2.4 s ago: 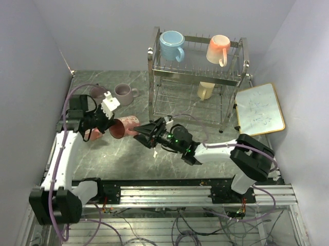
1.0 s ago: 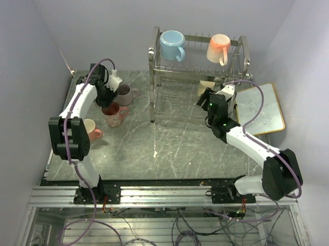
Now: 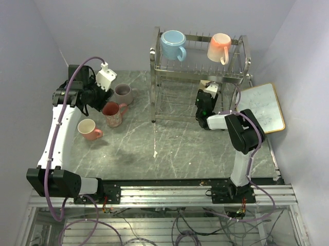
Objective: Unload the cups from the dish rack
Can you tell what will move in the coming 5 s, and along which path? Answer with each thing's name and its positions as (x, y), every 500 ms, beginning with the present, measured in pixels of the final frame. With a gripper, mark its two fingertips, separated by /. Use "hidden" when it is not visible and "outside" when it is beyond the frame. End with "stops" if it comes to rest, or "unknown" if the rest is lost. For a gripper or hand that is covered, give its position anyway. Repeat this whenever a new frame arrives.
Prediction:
yellow mug: (207, 88) (206, 87) (203, 91) (197, 96) (198, 98) (187, 106) (166, 118) (140, 128) (130, 127) (126, 129) (119, 135)
robot's left gripper: (97, 96)/(107, 104) (98, 100)/(108, 108) (97, 105)/(107, 113) (97, 108)/(107, 116) (97, 112)/(108, 122) (100, 113)/(111, 126) (110, 115)/(119, 130) (118, 117)/(125, 134) (118, 121)/(123, 137) (117, 120)/(118, 122) (111, 126)/(112, 128)
robot's right gripper: (202, 97)/(211, 99) (203, 94)/(205, 95) (201, 101)/(202, 101) (195, 109)/(197, 109) (196, 106)/(198, 106) (185, 119)/(187, 119) (165, 128)/(166, 129) (143, 137)/(143, 138) (132, 136)/(131, 138) (126, 138)/(126, 139) (148, 123)/(150, 130)

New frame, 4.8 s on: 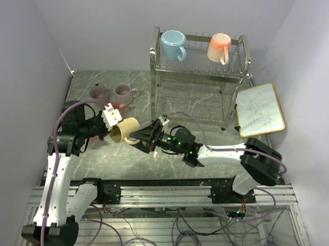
yellow mug: (125, 131) (112, 140) (126, 137) (133, 129) stops
robot's left gripper: (118, 122)/(119, 125) (107, 134)/(108, 135) (123, 130)/(123, 131) (130, 122)/(130, 123) (128, 113)/(133, 121) (115, 93)/(127, 107) (109, 99)/(122, 114) (105, 103)/(119, 118) (105, 108)/(118, 123) (104, 109)/(119, 124) (103, 112)/(118, 127)
robot's right gripper: (130, 134)/(130, 141) (167, 116)/(172, 123) (183, 112)/(191, 118) (191, 111)/(199, 117) (192, 107)/(202, 113) (180, 60)/(198, 62) (178, 50)/(193, 48) (178, 52)/(187, 51) (177, 51)/(180, 50) (179, 50)/(182, 50) (184, 47)/(187, 47)

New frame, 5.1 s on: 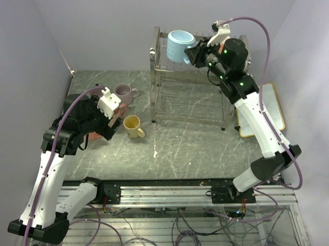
blue mug: (180, 47) (179, 59) (180, 62) (170, 79) (148, 112) (135, 119) (128, 125) (123, 129) (124, 143) (129, 150) (138, 149)
robot's left gripper: (103, 112)/(118, 126) (103, 108)/(118, 123) (105, 107)/(120, 122) (103, 104)/(119, 120) (110, 103)/(124, 122) (112, 112)/(123, 132) (114, 113)/(121, 124) (115, 116)/(116, 118) (115, 137)/(116, 138) (124, 142)/(125, 143) (136, 142)/(136, 143)
robot's right gripper: (186, 50)/(189, 50) (186, 64)/(189, 64) (190, 67)/(193, 66) (184, 81)/(185, 81) (155, 117)/(156, 117) (149, 120)/(149, 121) (138, 127)/(138, 129) (135, 132)/(133, 138) (175, 96)/(184, 100) (201, 55)/(224, 61) (223, 45)/(239, 49)

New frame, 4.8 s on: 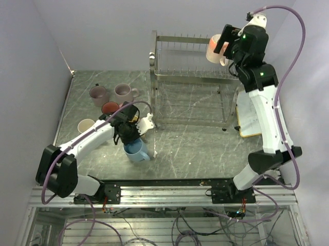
blue mug: (136, 150) (142, 148) (146, 147) stops
orange and cream gradient mug: (218, 49) (218, 49) (218, 47) (217, 44) (196, 57) (172, 86) (149, 119) (129, 121) (123, 123) (118, 127) (112, 130)
robot's left gripper: (132, 141)/(133, 142) (138, 141)/(138, 142) (139, 127)/(144, 138) (136, 117)/(141, 131) (103, 103)/(114, 117) (98, 104)/(111, 120) (108, 114)/(117, 133) (110, 116)/(117, 133) (109, 118)/(111, 122) (108, 115)/(110, 118) (109, 118)/(110, 121)
robot's right gripper: (218, 42)/(238, 47) (219, 52)/(232, 55) (217, 56)/(221, 57) (217, 54)/(220, 55) (205, 60)/(207, 60) (176, 108)/(177, 108) (156, 132)/(156, 132) (135, 132)/(135, 133) (128, 134)/(128, 135) (120, 141)/(120, 142) (138, 130)/(143, 129)

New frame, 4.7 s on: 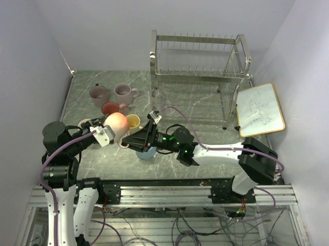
orange and cream gradient mug: (116, 129) (111, 131) (107, 136) (108, 139) (120, 138) (163, 125) (181, 135) (182, 137) stops
robot's left gripper: (108, 115)/(110, 118) (107, 120)/(109, 122) (105, 131)/(106, 132) (105, 133)/(106, 135) (103, 126)/(110, 137) (95, 112)/(110, 123) (90, 117)/(108, 121) (97, 128)/(114, 132) (98, 134)/(114, 137) (93, 134)/(110, 135) (93, 135)/(110, 135)
robot's right gripper: (123, 139)/(122, 142) (133, 134)/(143, 128) (115, 153)/(124, 136) (112, 149)/(116, 140) (128, 149)/(130, 147) (170, 132)/(173, 131) (183, 141)/(186, 140) (184, 144)/(187, 143) (181, 139)/(198, 138) (198, 125)/(217, 129) (197, 125)/(217, 128)

